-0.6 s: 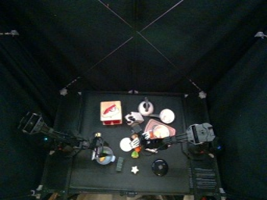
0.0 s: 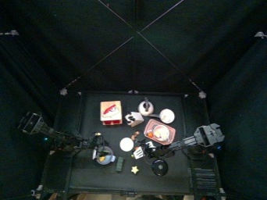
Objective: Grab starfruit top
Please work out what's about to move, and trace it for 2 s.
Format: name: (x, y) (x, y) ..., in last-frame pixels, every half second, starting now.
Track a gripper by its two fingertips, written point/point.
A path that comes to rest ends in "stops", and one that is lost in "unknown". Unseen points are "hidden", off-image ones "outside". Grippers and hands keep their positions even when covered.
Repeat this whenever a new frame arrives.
robot's right gripper: (132, 152)/(138, 147) (133, 156)/(141, 153) (132, 155)/(139, 152) stops

